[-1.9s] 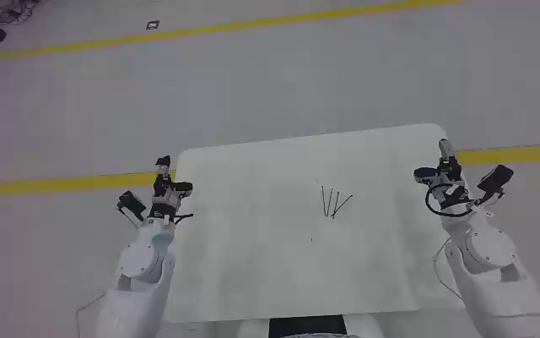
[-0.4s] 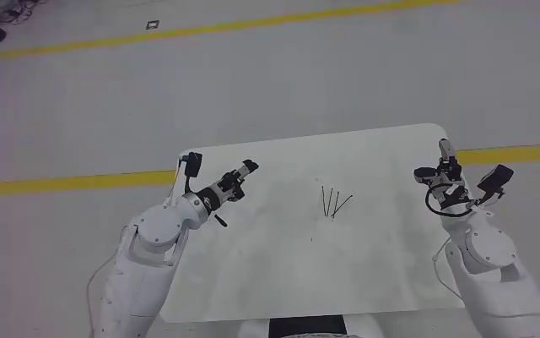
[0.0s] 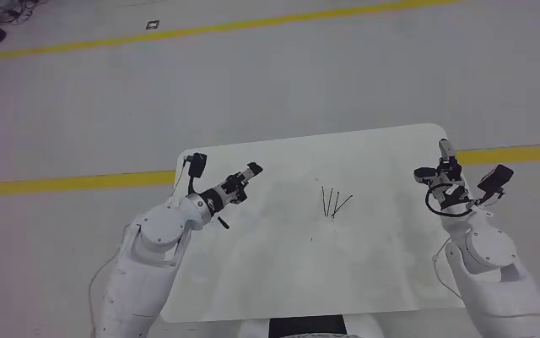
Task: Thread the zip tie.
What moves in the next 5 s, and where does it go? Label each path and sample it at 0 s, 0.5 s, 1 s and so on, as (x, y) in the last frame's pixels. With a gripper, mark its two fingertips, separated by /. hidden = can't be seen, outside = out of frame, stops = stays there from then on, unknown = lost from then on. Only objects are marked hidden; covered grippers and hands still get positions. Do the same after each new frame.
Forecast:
robot's left gripper: (242, 189)/(260, 166) (274, 203)/(306, 192) (276, 201)/(309, 191) (284, 195)/(323, 191) (289, 194)/(329, 193) (309, 187)/(348, 192) (320, 192)/(356, 195) (326, 209)/(364, 206) (325, 212)/(363, 206) (322, 211)/(362, 206) (313, 211)/(356, 207)

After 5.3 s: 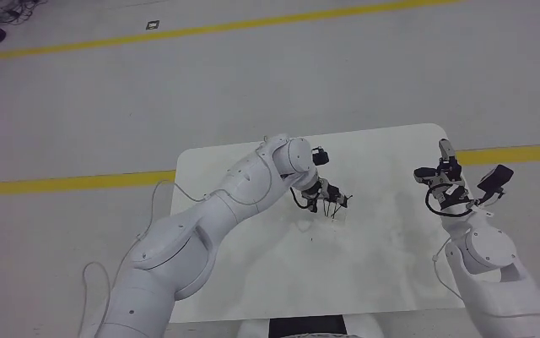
robot's left gripper: (314, 205)/(350, 203) (317, 204)/(342, 205) (325, 202)/(338, 202) (326, 202)/(336, 203) (327, 203)/(333, 204) (328, 202)/(333, 203) (330, 204)/(333, 204) (329, 202)/(336, 204) stops

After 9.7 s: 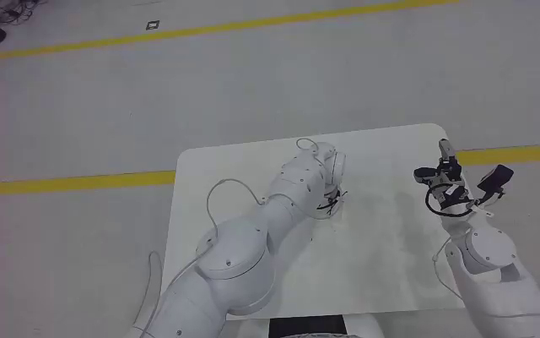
robot's left gripper: (319, 198)/(332, 201) (321, 196)/(333, 198) (327, 195)/(339, 198) (327, 197)/(335, 199) (327, 198)/(335, 200) (330, 199)/(330, 199) (333, 197)/(334, 197) (325, 199)/(342, 203) (327, 203)/(331, 204) (323, 204)/(330, 206) (320, 201)/(332, 204)

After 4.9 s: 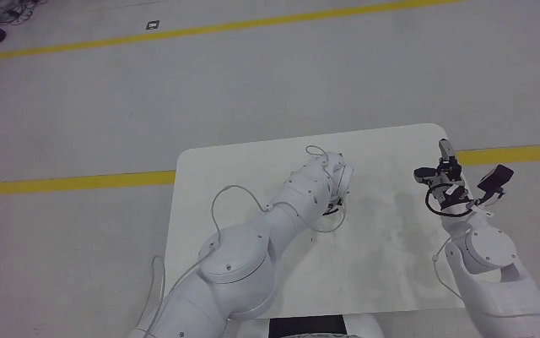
black zip tie: hidden hidden hidden hidden hidden hidden hidden hidden (345, 169) (343, 168) (331, 178)
robot's left gripper: (321, 201)/(331, 205) (317, 201)/(330, 205) (320, 203)/(325, 204) (322, 203)/(322, 203) (330, 196)/(331, 196) (342, 193)/(342, 193) (340, 194)/(341, 194) (342, 187)/(342, 187) (345, 170)/(345, 170) (350, 168)/(350, 168) (339, 180)/(340, 180)

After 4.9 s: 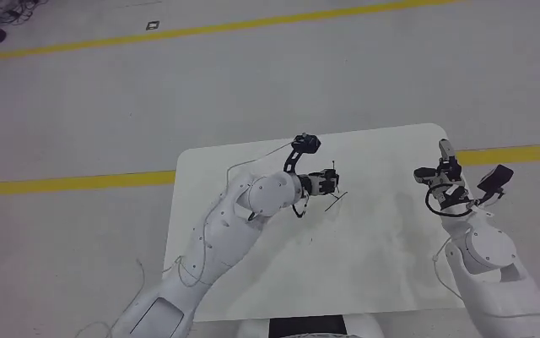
black zip tie: (336, 177) (313, 178) (291, 178) (275, 182) (269, 191) (269, 199) (276, 205) (284, 212) (284, 214) stops
robot's left gripper: (339, 180)/(339, 180) (338, 178)/(338, 178) (305, 177)/(305, 177) (285, 183)/(285, 183) (275, 195)/(275, 195) (273, 198)/(273, 198) (279, 202)/(279, 202) (293, 216)/(293, 216) (293, 219)/(293, 218) (290, 219)/(289, 219) (288, 221)/(288, 221)
robot's right gripper: (446, 139)/(421, 171) (446, 139)/(421, 171) (446, 139)/(421, 171) (446, 139)/(421, 171) (434, 138)/(409, 168) (365, 150)/(351, 172) (359, 150)/(346, 171) (314, 168)/(306, 175) (295, 176)/(295, 179) (280, 188)/(284, 189) (275, 195)/(278, 194)

